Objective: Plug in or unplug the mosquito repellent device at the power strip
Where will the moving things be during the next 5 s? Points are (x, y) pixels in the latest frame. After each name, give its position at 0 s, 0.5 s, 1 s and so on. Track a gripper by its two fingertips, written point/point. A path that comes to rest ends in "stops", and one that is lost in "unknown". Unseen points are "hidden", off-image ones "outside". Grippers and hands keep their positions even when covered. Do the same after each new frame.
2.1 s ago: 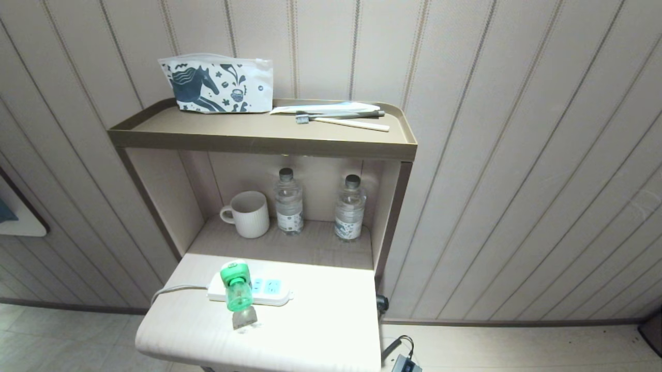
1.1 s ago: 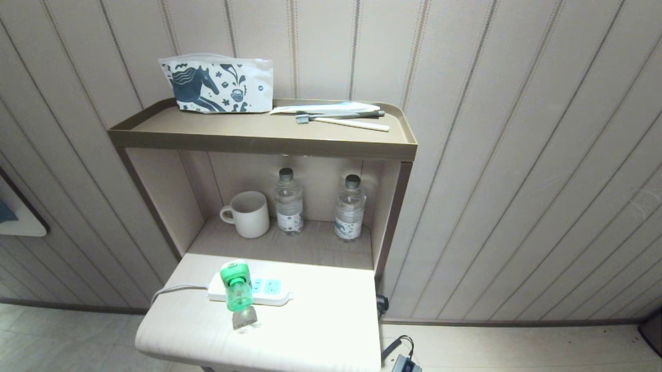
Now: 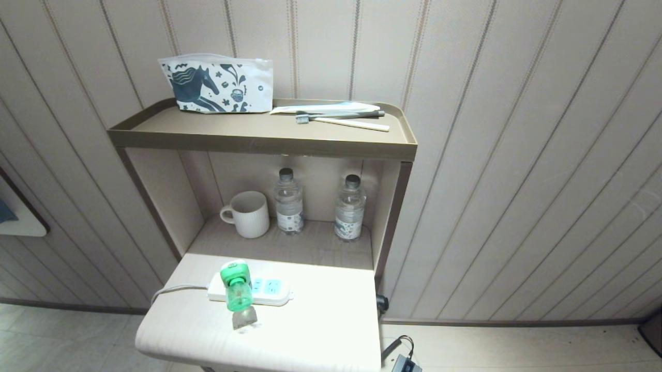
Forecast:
robot's left gripper: outside outside outside (149, 237)/(151, 237) (223, 264)/(243, 256) (218, 275)/(259, 256) (214, 280)/(260, 257) (212, 291)/(261, 265) (213, 304)/(265, 277) (218, 301)/(269, 274) (219, 300)/(268, 273)

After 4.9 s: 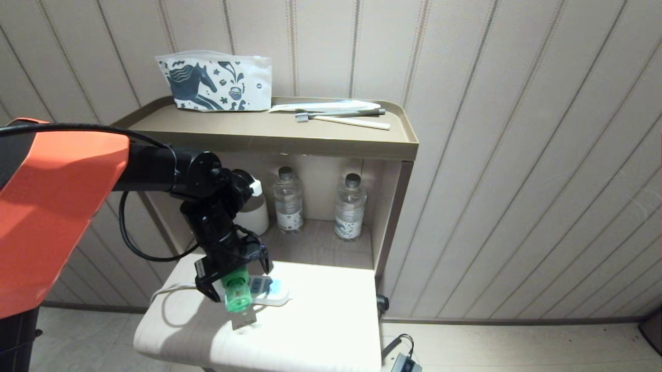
green and white mosquito repellent device: (237, 286) (237, 286) (237, 288) (239, 292) (235, 301) (231, 306) (237, 317) (248, 324) (252, 319) (253, 314) (254, 312)
white power strip: (249, 289) (249, 289) (249, 289) (248, 289) (242, 292) (238, 296) (245, 306) (257, 311) (260, 306) (262, 302) (263, 299)
robot's left gripper: (219, 301)/(269, 274) (219, 298)/(268, 272) (225, 292)/(260, 273) (229, 295)/(254, 281) (221, 309)/(248, 294) (217, 306)/(245, 290) (226, 323)/(257, 309) (234, 329)/(264, 316) (240, 316)/(269, 304) (242, 313)/(270, 301) (242, 310)/(270, 298)
robot's right gripper: outside outside outside outside outside outside outside outside outside (486, 318)/(487, 317) (385, 331)/(386, 330)

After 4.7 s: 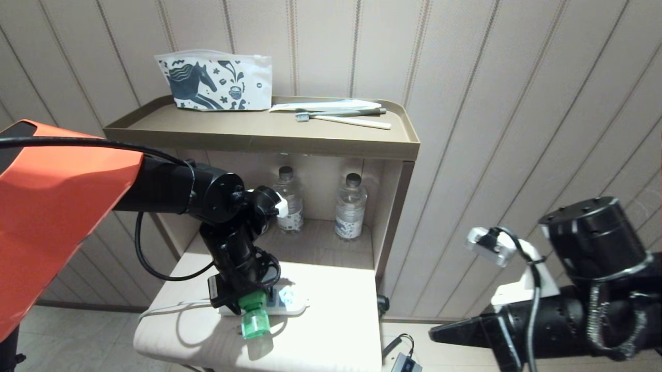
green and white mosquito repellent device: (253, 313) (254, 311) (255, 312) (259, 312) (263, 312) (265, 311) (267, 310) (266, 307) (267, 300) (265, 296) (267, 294)
white power strip: (263, 301) (264, 298) (265, 298) (267, 297) (270, 296) stops
robot's left gripper: (241, 312)/(269, 300) (243, 310)/(271, 299) (246, 313)/(274, 301) (250, 315)/(278, 304) (253, 315)/(280, 304) (254, 316)/(281, 306) (256, 315)/(283, 305) (257, 311)/(284, 301) (258, 297)/(285, 287) (255, 295)/(284, 284) (258, 302)/(286, 291)
robot's right gripper: (429, 337)/(430, 336) (356, 327)/(357, 327) (328, 333)/(330, 332) (307, 318)/(308, 317) (295, 306)/(297, 306) (292, 297)/(294, 297) (291, 295)/(292, 295) (293, 295)/(294, 294) stops

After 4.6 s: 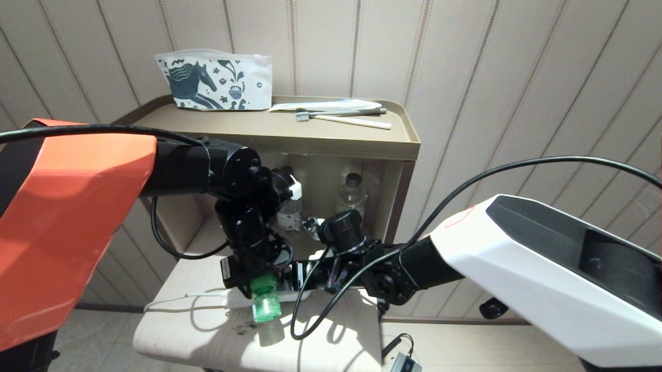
green and white mosquito repellent device: (265, 296) (267, 294) (270, 293) (272, 291) (274, 290) (265, 285) (242, 289) (222, 334) (185, 352) (89, 348) (21, 343)
robot's left gripper: (255, 296)/(284, 285) (259, 302)/(287, 291) (264, 296)/(291, 286) (265, 288)/(292, 278) (264, 289)/(290, 278) (254, 285)/(280, 274) (231, 286)/(261, 273) (209, 337)/(244, 323) (175, 347)/(217, 330) (83, 362)/(133, 341) outside/(48, 334)
robot's right gripper: (294, 297)/(295, 297) (295, 298)/(297, 298) (300, 307)/(301, 307) (300, 312)/(301, 311) (300, 313)/(301, 312) (302, 306)/(303, 306) (304, 292)/(305, 291) (306, 294)/(307, 293) (317, 283)/(319, 282) (407, 256)/(409, 256) outside

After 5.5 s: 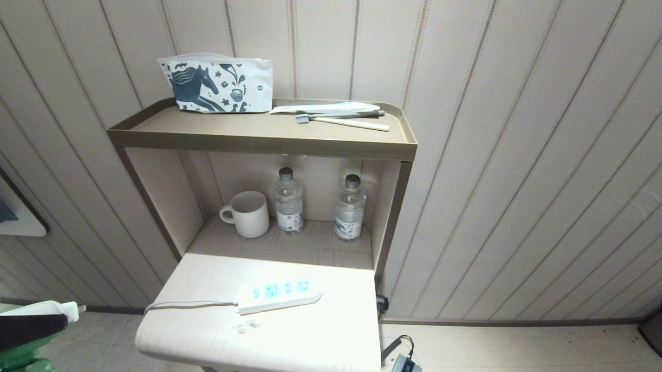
green and white mosquito repellent device: (26, 339) (47, 335) (74, 329) (89, 320) (109, 293) (107, 268) (97, 246) (98, 235) (102, 226) (127, 208) (159, 186)
white power strip: (278, 295) (278, 295) (278, 295) (278, 295) (278, 295) (278, 295) (276, 283) (270, 258) (265, 231) (263, 222) (263, 220)
robot's left gripper: (7, 345)/(57, 324) (34, 337)/(81, 322) (70, 324)/(112, 316) (77, 317)/(119, 313) (102, 285)/(141, 285) (97, 259)/(137, 255) (88, 243)/(129, 237) (81, 226)/(124, 221) (89, 220)/(131, 215) (104, 193)/(145, 188) (145, 176)/(182, 171)

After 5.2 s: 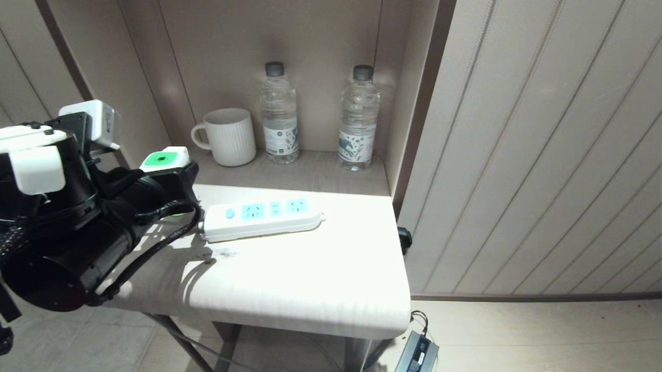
robot's left gripper: (159, 172)/(195, 167) (167, 172)/(200, 166) (166, 174)/(205, 167) (150, 171)/(205, 160) (88, 160)/(156, 148) outside outside outside outside outside outside

